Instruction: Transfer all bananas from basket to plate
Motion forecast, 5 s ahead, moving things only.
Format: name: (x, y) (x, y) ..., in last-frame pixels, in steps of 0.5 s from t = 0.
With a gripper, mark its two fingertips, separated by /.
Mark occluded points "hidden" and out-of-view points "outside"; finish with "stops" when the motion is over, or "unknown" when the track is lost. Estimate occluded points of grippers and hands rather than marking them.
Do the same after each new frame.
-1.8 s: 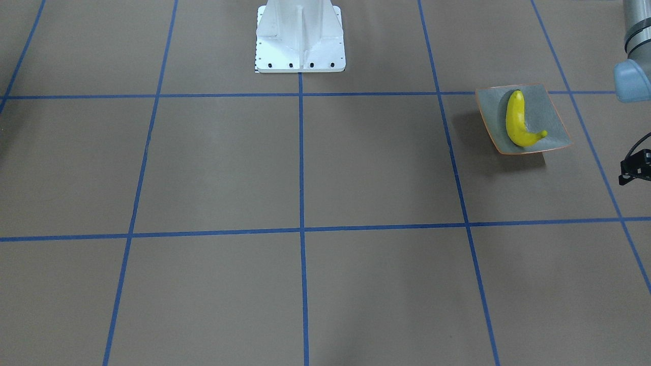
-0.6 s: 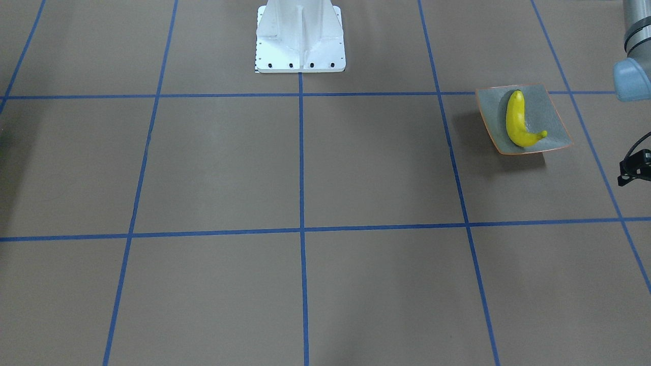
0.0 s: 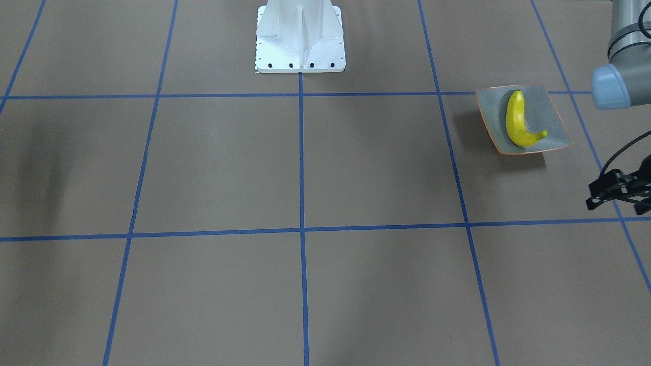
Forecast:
long curved yellow banana: hidden hidden (36, 203) (52, 208) (94, 207) (149, 203) (188, 198) (207, 191) (227, 184) (234, 181) (241, 177)
robot's left gripper: (637, 209)/(592, 205) (526, 224)/(489, 221) (456, 221)/(424, 214) (385, 203)/(358, 193) (334, 182)/(315, 175) (308, 169)/(295, 164) (290, 160)/(278, 154) (282, 158)/(270, 151) (276, 154)/(264, 147) stops
robot's right gripper: outside (27, 208)/(13, 203) (51, 212)/(37, 208) (66, 216)/(50, 218) (137, 216)/(123, 216) (183, 208)/(172, 207) (213, 202)/(202, 201) (233, 192)/(222, 191) (243, 189)/(232, 188) (248, 186)/(237, 185) (255, 179)/(243, 179)

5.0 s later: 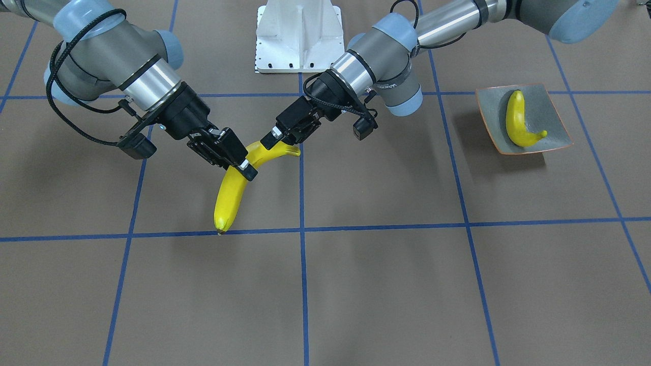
long curved yellow banana: (241, 177) (243, 175) (243, 173) (244, 171) (245, 172) (246, 173) (261, 176) (342, 190) (424, 204) (491, 189) (552, 159)
robot's left gripper: (275, 154)/(263, 147) (271, 155)/(262, 150) (271, 156)/(264, 152) (270, 157)/(264, 153) (269, 157)/(265, 154) (269, 156)/(264, 153) (277, 163)/(273, 161) (341, 200)/(338, 199) (437, 193)/(429, 192) (561, 152)/(551, 153) (649, 113)/(637, 117)
robot's right gripper: (255, 179)/(243, 179) (257, 177)/(246, 177) (257, 174)/(246, 174) (258, 173)/(247, 173) (261, 172)/(250, 171) (265, 168)/(245, 166) (256, 167)/(235, 166) (205, 185)/(186, 180) (170, 204)/(150, 197) (147, 216)/(123, 205) (133, 215)/(106, 204)

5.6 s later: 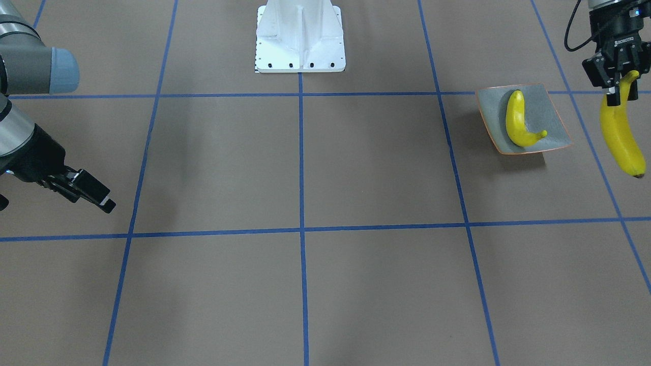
long curved yellow banana: (618, 127) (599, 129) (580, 130) (560, 132) (557, 128) (554, 123) (552, 118) (537, 116) stops
robot's left gripper: (633, 101)/(618, 106) (574, 112)/(560, 115) (568, 113)/(555, 115) (571, 112)/(559, 114) (569, 108)/(557, 109) (575, 100)/(562, 100) (563, 99)/(551, 99) (561, 98)/(547, 98) (570, 95)/(541, 95) (556, 93)/(526, 91) (540, 89)/(508, 82)
robot's right gripper: (112, 211)/(80, 202) (110, 208)/(78, 199) (108, 207)/(76, 198) (107, 207)/(75, 198) (107, 206)/(75, 197) (106, 205)/(74, 196) (105, 205)/(73, 196) (105, 205)/(73, 196) (105, 205)/(73, 196) (99, 204)/(66, 197) (94, 204)/(60, 197)

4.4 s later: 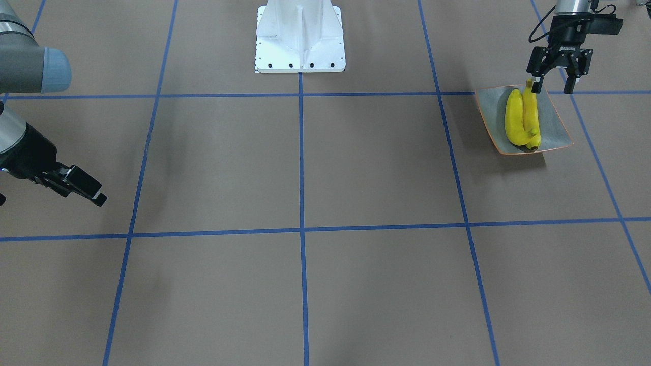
robot's left gripper: (559, 94)/(529, 92) (542, 87)/(510, 81) (540, 116)/(503, 113) (550, 148)/(507, 147) (548, 171)/(504, 170) (543, 182)/(498, 181) (537, 192)/(493, 192) (531, 199)/(487, 199) stops
robot's right gripper: (100, 204)/(67, 197) (95, 204)/(61, 197) (77, 202)/(42, 198) (14, 199)/outside outside outside outside outside outside outside outside

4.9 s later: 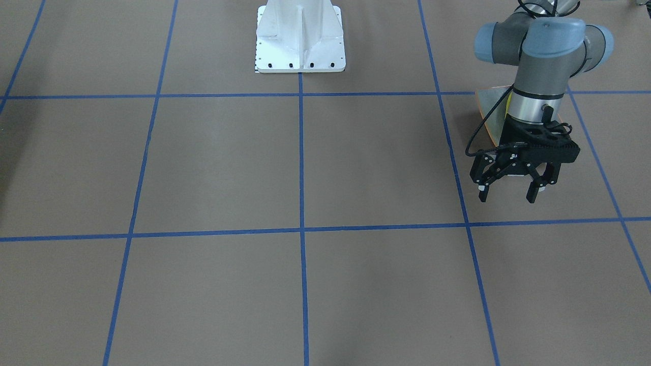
robot's left gripper: (528, 202)/(484, 200) (526, 202)/(481, 201) (525, 203)/(481, 201) (525, 203)/(481, 201) (525, 203)/(480, 201) (524, 202)/(479, 201) (524, 202)/(479, 200) (524, 202)/(479, 200) (524, 202)/(479, 200) (523, 204)/(478, 203) (496, 216)/(455, 214)

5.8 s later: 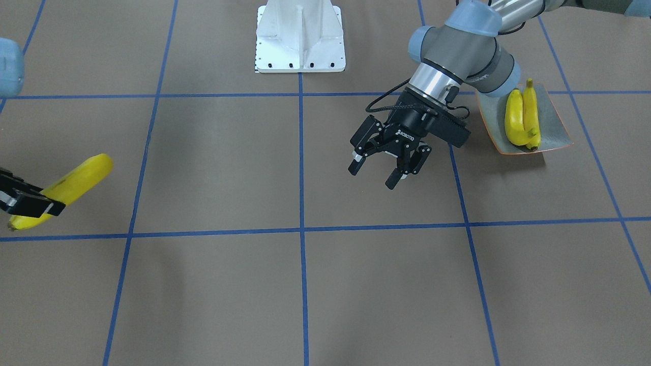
thick yellow banana: (65, 191) (119, 176) (173, 162) (217, 147) (237, 139) (236, 141) (235, 142) (236, 139) stops
robot's left gripper: (388, 188)/(353, 175) (342, 164)/(308, 143) (314, 146)/(286, 117) (293, 142)/(264, 110) (292, 145)/(263, 113) (284, 141)/(256, 111) (273, 133)/(245, 102) (267, 130)/(239, 99) (267, 131)/(239, 100) (262, 130)/(239, 104) (255, 126)/(241, 111)
robot's right gripper: (61, 211)/(45, 200) (134, 194)/(117, 184) (172, 182)/(155, 172) (227, 162)/(211, 152) (237, 159)/(221, 148) (234, 161)/(218, 150) (235, 161)/(219, 150) (236, 159)/(220, 148) (238, 155)/(222, 144) stops

